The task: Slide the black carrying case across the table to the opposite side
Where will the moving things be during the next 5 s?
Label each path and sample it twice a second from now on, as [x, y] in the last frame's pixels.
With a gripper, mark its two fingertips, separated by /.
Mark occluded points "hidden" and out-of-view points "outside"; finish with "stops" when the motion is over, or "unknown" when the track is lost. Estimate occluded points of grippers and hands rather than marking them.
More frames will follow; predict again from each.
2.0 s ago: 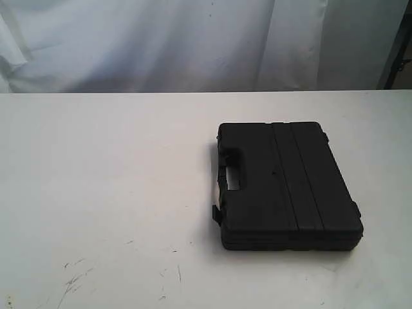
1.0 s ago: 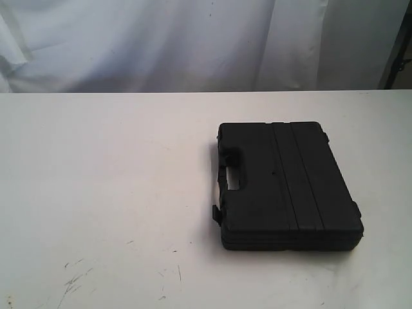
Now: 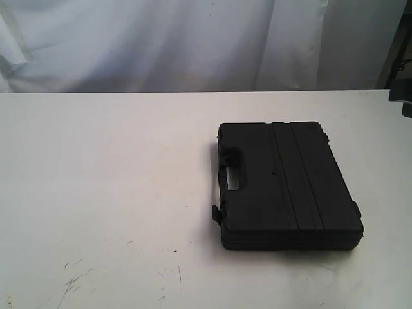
black carrying case: [286, 183] [286, 183] [286, 183] [286, 183] [286, 183] [286, 183] [286, 183] [286, 183] [281, 183] [255, 182] [230, 182]
right gripper: [402, 113]/[404, 115] [341, 115]/[345, 117] [267, 124]/[272, 126] [228, 148]/[232, 149] [228, 153]/[232, 154] [229, 169]/[234, 169] [206, 169]/[231, 170] [209, 181]/[231, 183] [211, 183]/[222, 185] [187, 181]/[198, 184] [164, 180]/[174, 183]

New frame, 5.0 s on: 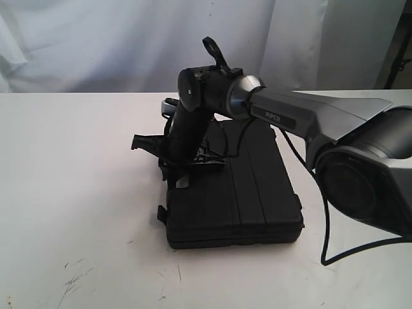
black carrying case: [230, 182] [216, 178] [206, 176] [204, 175] [202, 175] [198, 177] stops
right gripper: [164, 180]/[174, 183] [151, 174]/[162, 178] [142, 169]/[152, 173] [141, 167]/[151, 172] [140, 165]/[149, 170] [128, 156]/[148, 162] [131, 151]/[151, 158] [189, 112]/[204, 117] [247, 73]/[257, 76] [294, 42]/[299, 43] outside

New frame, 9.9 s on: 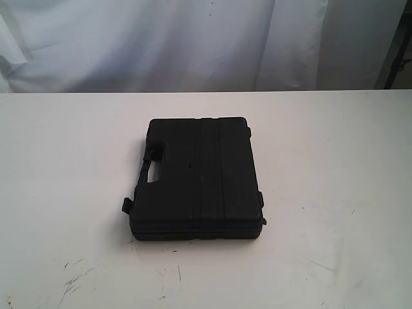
left gripper: outside outside outside outside outside outside [108, 115]/[114, 114] [103, 133]/[122, 131] [113, 150]/[138, 148] [125, 163]/[147, 162] [132, 175]/[153, 173]

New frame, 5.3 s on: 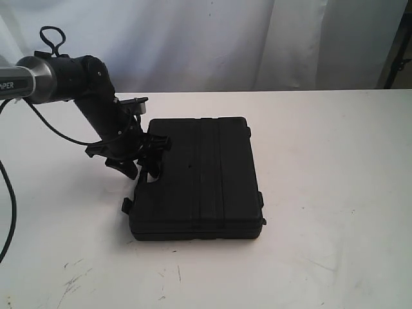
black carrying case: [198, 177] [191, 178] [182, 179] [156, 176] [127, 173] [103, 171] [93, 171] stops
left gripper: [135, 179]/[156, 177] [137, 176]/[149, 175] [130, 176]/[141, 176] [105, 174]/[116, 173] [76, 171]/[87, 170] [52, 169]/[63, 169] [42, 167]/[55, 166] [39, 141]/[52, 139] [25, 111]/[31, 109] [4, 131]/[10, 128] outside

